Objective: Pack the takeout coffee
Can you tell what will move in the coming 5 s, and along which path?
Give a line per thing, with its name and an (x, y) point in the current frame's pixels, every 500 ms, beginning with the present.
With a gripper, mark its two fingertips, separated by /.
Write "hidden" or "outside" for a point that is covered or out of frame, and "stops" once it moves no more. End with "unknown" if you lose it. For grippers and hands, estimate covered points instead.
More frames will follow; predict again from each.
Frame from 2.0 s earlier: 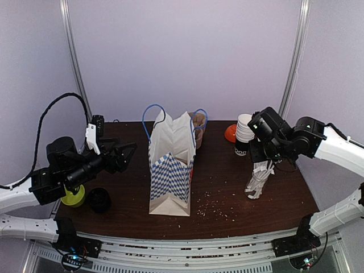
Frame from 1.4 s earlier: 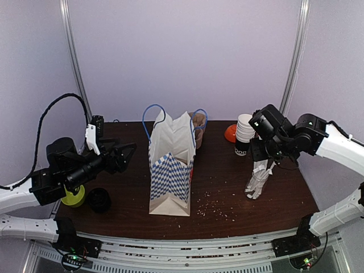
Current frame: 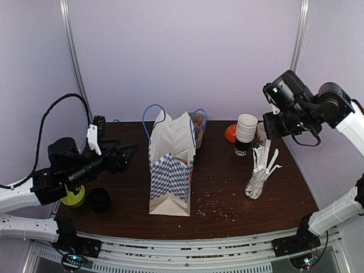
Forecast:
white wrapped straw: (263, 160) (266, 137) (250, 109) (214, 107) (182, 122) (168, 140) (167, 160) (167, 159) (168, 161) (173, 159) (181, 153)
robot's left gripper: (120, 141)/(137, 146) (118, 139)/(135, 144) (105, 125)/(124, 128) (107, 124)/(125, 124) (103, 126)/(120, 125) (105, 133)/(123, 134) (106, 135)/(124, 136) (109, 134)/(128, 136) stops
robot's right gripper: (269, 126)/(269, 126) (277, 101)/(277, 101) (276, 80)/(276, 80) (239, 68)/(239, 68) (192, 86)/(192, 86) (165, 123)/(165, 123) (157, 141)/(165, 134) (159, 134)/(169, 126) (162, 140)/(172, 132) (166, 143)/(166, 143) (185, 117)/(185, 117)

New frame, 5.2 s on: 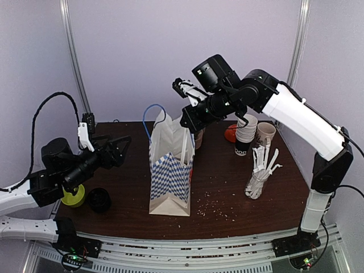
blue checkered paper bag: (171, 164) (171, 164) (171, 164) (171, 164) (172, 164) (173, 165) (175, 165) (179, 167) (183, 186) (182, 195) (185, 199)
white wrapped straw: (184, 150) hidden hidden hidden hidden hidden hidden (185, 163) (186, 183) (185, 192) (186, 193)
white coffee cup with black lid: hidden hidden hidden hidden hidden hidden (176, 177) (188, 180) (193, 195) (195, 204) (196, 208)
brown cardboard cup carrier: hidden hidden hidden hidden hidden hidden (174, 175) (178, 176) (182, 193) (184, 202) (186, 204)
robot's left gripper: (112, 136)/(130, 138) (112, 136)/(131, 139) (129, 125)/(148, 130) (139, 131)/(158, 137) (141, 132)/(160, 138) (138, 129)/(157, 135) (121, 116)/(137, 120) (107, 117)/(124, 118) (107, 122)/(127, 124) (108, 126)/(129, 127) (109, 126)/(130, 127)
robot's right gripper: (183, 123)/(183, 123) (176, 124)/(193, 116) (203, 130)/(221, 125) (183, 142)/(201, 141) (189, 148)/(194, 148) (193, 145)/(193, 145) (197, 143)/(197, 143) (205, 142)/(205, 142) (204, 163)/(204, 163) (209, 168)/(209, 168) (211, 160)/(211, 160)

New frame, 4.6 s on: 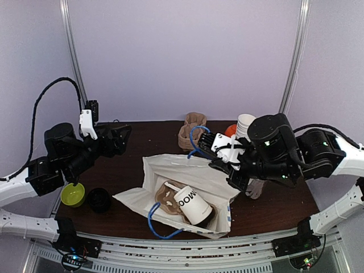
blue checkered paper bag: (181, 196) (187, 201) (192, 205) (197, 208) (197, 205) (196, 199) (193, 193) (190, 191) (194, 197) stops
white wrapped straw: (184, 193) (186, 193) (189, 193) (191, 193) (190, 192) (191, 184) (191, 178) (190, 175) (188, 184) stops
white coffee cup with black lid: (195, 206) (196, 208) (198, 210) (199, 211) (199, 209) (200, 201) (201, 194) (200, 192) (199, 201) stops
brown cardboard cup carrier: (184, 204) (186, 204) (188, 204) (190, 204) (190, 202) (192, 195) (193, 188) (192, 185) (189, 194) stops
robot's left gripper: (109, 126)/(130, 127) (109, 126)/(130, 127) (111, 126)/(132, 127) (113, 128)/(135, 130) (119, 131)/(139, 136) (133, 145)/(146, 157) (142, 171)/(156, 188) (137, 160)/(156, 174) (154, 146)/(171, 168) (165, 149)/(173, 166) (172, 161)/(173, 163)
robot's right gripper: (211, 164)/(211, 164) (210, 158)/(210, 158) (208, 161)/(208, 161) (205, 165)/(205, 165) (206, 163)/(206, 163) (206, 156)/(206, 155) (202, 151)/(202, 151) (201, 151)/(201, 151) (202, 156)/(202, 156) (201, 158)/(201, 158) (199, 160)/(200, 159)

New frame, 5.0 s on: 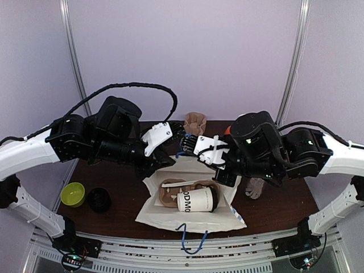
blue checkered paper bag: (192, 195) (187, 187) (186, 173) (177, 153) (177, 170) (181, 173) (185, 174) (188, 176) (193, 178) (195, 181) (195, 184)
white wrapped straw: (187, 183) (181, 181) (174, 179) (167, 164) hidden hidden hidden hidden hidden hidden hidden
white coffee cup with black lid: (197, 200) (194, 196) (190, 188) (187, 167) (177, 177) (183, 177) (186, 177) (188, 177) stops
brown cardboard cup carrier: (189, 193) (184, 193) (178, 188) (177, 171) (166, 179) (174, 175) (177, 174) (181, 173) (183, 173) hidden hidden
robot's left gripper: (172, 161)/(173, 163) (166, 152)/(166, 152) (158, 153)/(158, 153) (153, 133)/(153, 133) (151, 146)/(151, 146) (161, 152)/(161, 152) (166, 154)/(166, 154) (172, 155)/(172, 155) (181, 157)/(181, 157) (183, 158)/(183, 158) (184, 158)/(184, 158)
robot's right gripper: (199, 160)/(200, 159) (198, 170)/(211, 141) (230, 142)/(245, 123) (201, 155)/(215, 136) (179, 164)/(194, 150) (181, 176)/(194, 166) (192, 178)/(208, 172) (191, 168)/(208, 168) (191, 169)/(209, 171) (190, 169)/(208, 174) (187, 172)/(200, 177)

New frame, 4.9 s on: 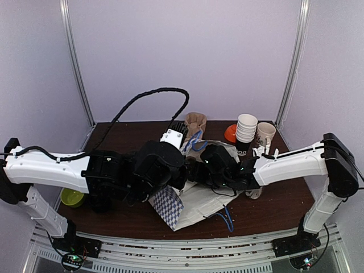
blue checkered paper bag: (195, 184) (195, 182) (194, 178) (195, 178) (194, 179) (193, 180) (193, 179) (191, 172) (186, 162) (173, 154) (161, 145)
white wrapped straw: hidden hidden hidden hidden hidden hidden hidden hidden hidden (151, 160) (142, 152)
white coffee cup with black lid: (191, 177) (188, 178) (188, 177) (187, 177) (185, 178) (183, 179) (181, 178) (185, 170) (193, 158) (212, 132) (215, 140)
brown cardboard cup carrier: hidden (183, 173) (181, 171) (181, 170) (181, 170) (181, 171) (182, 171) (180, 169) (176, 167) (168, 163) (156, 154)
robot's left gripper: (184, 158)/(184, 158) (182, 156)/(182, 156) (179, 152)/(179, 152) (179, 152)/(179, 152) (179, 152)/(179, 152) (179, 152)/(179, 152) (179, 153)/(179, 153) (176, 149)/(176, 149) (169, 146)/(169, 146) (149, 138)/(149, 138) (113, 131)/(113, 131)
robot's right gripper: (187, 172)/(200, 177) (190, 170)/(195, 172) (191, 171)/(194, 171) (189, 172)/(203, 170) (187, 172)/(197, 169) (188, 174)/(195, 172) (193, 176)/(194, 176) (196, 175)/(197, 174) (210, 158)/(211, 157) (234, 130)/(235, 130) (250, 125)/(251, 124)

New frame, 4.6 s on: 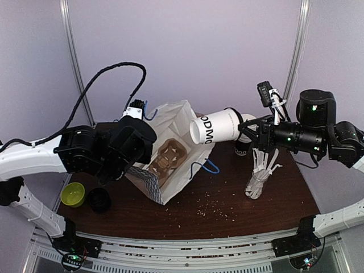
blue checkered paper bag: (171, 152) (159, 143) (147, 134) (139, 128) (141, 131) (144, 133) (147, 135) (149, 139) (152, 141) stops
white wrapped straw: (151, 160) (139, 150) (127, 140) (119, 134) (122, 137) (125, 140) (127, 143) (130, 146) (134, 150) stops
white coffee cup with black lid: (217, 126) (215, 144) (213, 162) (211, 176) (209, 181) (206, 186) stops
brown cardboard cup carrier: (166, 163) (153, 152) (141, 141) (132, 134) (135, 137) (138, 141) (142, 144) (145, 147) (150, 151) stops
robot's left gripper: (142, 136)/(142, 136) (109, 128)/(109, 128) (107, 114)/(107, 114) (111, 111)/(111, 111) (114, 114)/(114, 114) (115, 115)/(115, 115) (118, 118)/(118, 118) (120, 121)/(120, 121) (122, 125)/(122, 125) stops
robot's right gripper: (240, 127)/(241, 126) (248, 128)/(249, 127) (223, 155)/(224, 154) (213, 186)/(213, 185) (206, 202)/(209, 190) (194, 192)/(209, 171) (200, 174)/(219, 167) (203, 180)/(220, 175) (202, 181)/(215, 179) (201, 172)/(221, 167) (200, 184)/(219, 174)

